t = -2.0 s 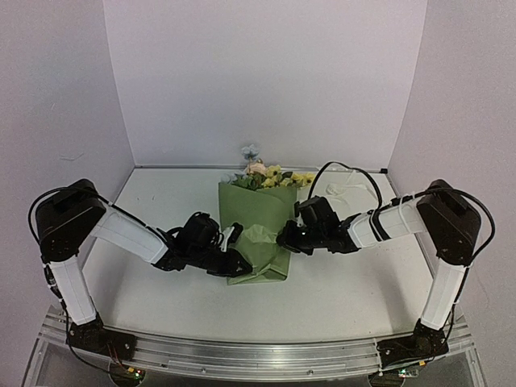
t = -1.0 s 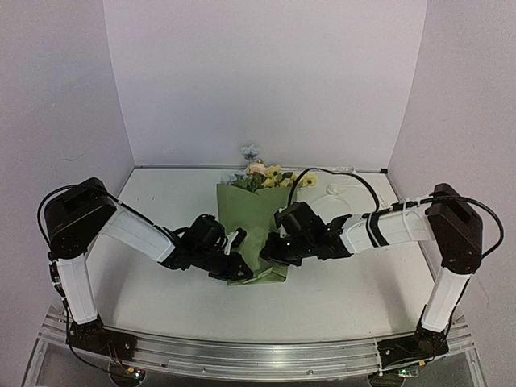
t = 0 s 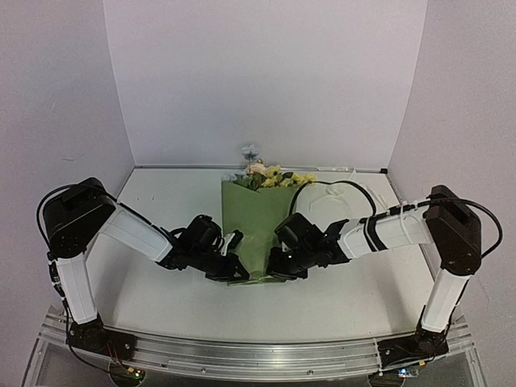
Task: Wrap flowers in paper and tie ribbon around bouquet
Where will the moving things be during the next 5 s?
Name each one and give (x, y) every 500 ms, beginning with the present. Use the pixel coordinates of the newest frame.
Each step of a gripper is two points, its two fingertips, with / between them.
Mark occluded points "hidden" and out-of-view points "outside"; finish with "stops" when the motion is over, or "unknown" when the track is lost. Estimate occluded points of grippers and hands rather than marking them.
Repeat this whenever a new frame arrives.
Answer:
left gripper: (250, 276)/(248, 279) (247, 274)/(245, 277) (246, 276)/(244, 280) (246, 279)/(244, 282) (246, 278)/(244, 282) (245, 266)/(243, 269) (241, 262)/(240, 265) (237, 263)/(235, 266) (237, 262)/(236, 265) stops
right gripper: (266, 271)/(268, 274) (253, 266)/(256, 269) (259, 272)/(261, 276) (265, 279)/(267, 282) (260, 259)/(262, 262) (263, 270)/(265, 273) (265, 276)/(267, 279) (264, 276)/(266, 279) (256, 266)/(258, 269) (253, 267)/(256, 270) (253, 275)/(256, 278)

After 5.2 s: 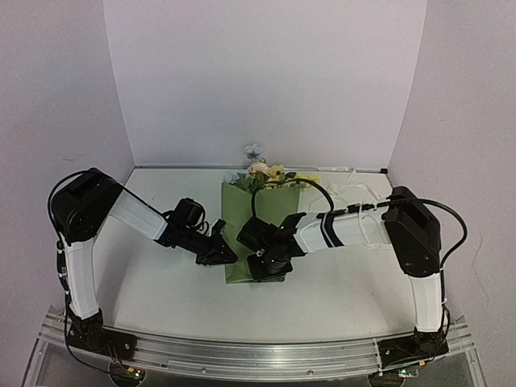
left gripper: (238, 258)/(235, 262) (234, 236)/(233, 240) (230, 218)/(228, 221) (223, 198)/(222, 201) (216, 186)/(214, 191) (212, 174)/(210, 180) (217, 184)/(213, 192) (220, 187)/(214, 196) (217, 185)/(210, 196) (212, 185)/(205, 195) (211, 188)/(204, 198)
right gripper: (253, 277)/(256, 281) (253, 277)/(256, 281) (253, 277)/(256, 281) (253, 277)/(256, 281) (257, 278)/(260, 282) (276, 231)/(280, 235) (309, 224)/(316, 231) (324, 226)/(331, 231) (333, 228)/(341, 234) (349, 229)/(361, 242) (354, 230)/(365, 241)

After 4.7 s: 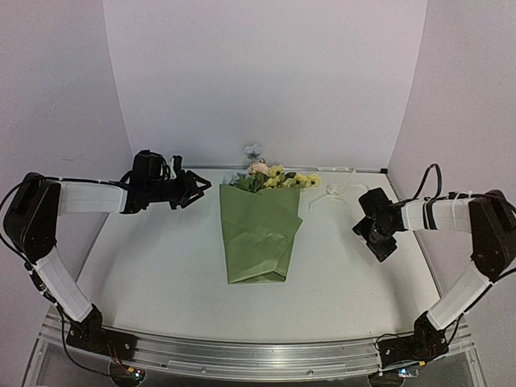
white printed ribbon: (352, 198) (352, 198) (351, 198) (347, 201) (338, 208) (322, 223) (312, 232) (311, 233) (313, 232) (314, 225) (315, 220)
left gripper: (211, 185)/(204, 194) (211, 189)/(204, 199) (211, 192)/(204, 203) (216, 192)/(209, 203) (241, 200)/(236, 214) (270, 207)/(269, 229) (276, 205)/(278, 224) (282, 206)/(283, 214) (281, 205)/(278, 215) (287, 223)/(286, 232) (301, 234)/(300, 239)
right gripper: (353, 230)/(366, 244) (355, 230)/(365, 240) (357, 227)/(363, 234) (357, 217)/(362, 222) (345, 207)/(348, 211) (320, 204)/(322, 208) (309, 209)/(311, 213) (309, 211)/(311, 215) (316, 208)/(317, 213) (317, 193)/(319, 197) (317, 182)/(320, 186)

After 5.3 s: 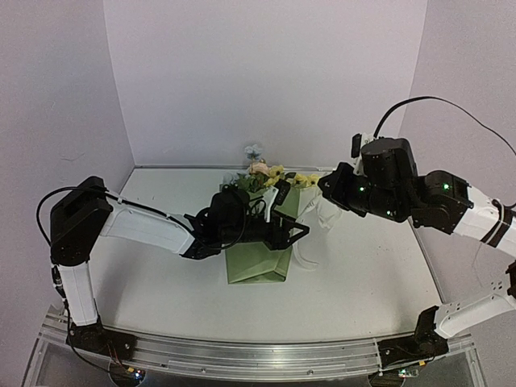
white printed ribbon: (315, 220) (305, 228) (275, 243) (244, 252) (227, 259) (226, 257) (237, 254) (241, 265) (245, 285) stops
left gripper: (309, 228)/(308, 232) (284, 227)/(283, 231) (215, 228)/(214, 232) (154, 229)/(152, 231) (130, 220)/(127, 223) (124, 216)/(122, 218) (115, 214)/(113, 216) (112, 221)/(110, 223) (130, 256)/(123, 263) (136, 261)/(130, 267) (136, 259)/(130, 265)
right gripper: (318, 183)/(320, 187) (316, 197)/(318, 202) (320, 200)/(323, 203) (320, 202)/(324, 206) (307, 207)/(311, 210) (306, 218)/(310, 221) (337, 225)/(341, 229) (354, 245)/(358, 249) (336, 266)/(338, 270) (339, 264)/(343, 268) (343, 260)/(346, 264)

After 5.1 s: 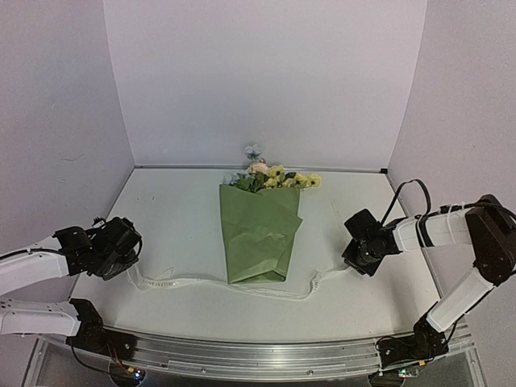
white printed ribbon: (246, 288) (247, 273) (250, 271) (245, 291) (245, 291) (245, 291) (245, 291) (245, 291) (245, 291) (245, 285) (245, 278)
left gripper: (135, 259)/(130, 264) (122, 239)/(118, 244) (117, 244)/(112, 250) (130, 263)/(122, 271) (159, 266)/(149, 274) (187, 269)/(176, 278) (202, 276)/(191, 283) (196, 277)/(188, 283) (193, 284)/(189, 288) (195, 283)/(193, 286) (197, 278)/(195, 281)
right gripper: (343, 260)/(347, 264) (374, 221)/(377, 225) (383, 242)/(388, 247) (370, 261)/(375, 266) (342, 267)/(349, 273) (314, 273)/(323, 280) (305, 277)/(310, 282) (307, 277)/(309, 281) (307, 277)/(310, 281) (308, 272)/(310, 276) (308, 270)/(310, 273)

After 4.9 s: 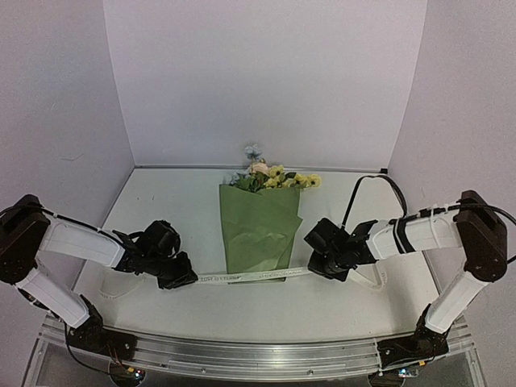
white printed ribbon: (245, 277) (245, 281) (245, 285) (244, 287) (243, 289) (243, 289) (243, 289) (243, 287) stops
left gripper: (198, 277)/(196, 281) (194, 278)/(192, 282) (195, 278)/(192, 281) (201, 274)/(195, 279) (210, 274)/(201, 279) (223, 283)/(216, 287) (223, 285)/(218, 289) (217, 284)/(214, 288) (213, 285)/(211, 288) (214, 286)/(212, 289) (218, 280)/(215, 283)
right gripper: (308, 267)/(310, 270) (308, 277)/(310, 281) (306, 284)/(308, 287) (298, 284)/(301, 289) (291, 285)/(295, 290) (285, 290)/(288, 294) (285, 290)/(287, 294) (286, 287)/(288, 291) (288, 287)/(289, 290) (290, 283)/(292, 286) (289, 273)/(291, 277)

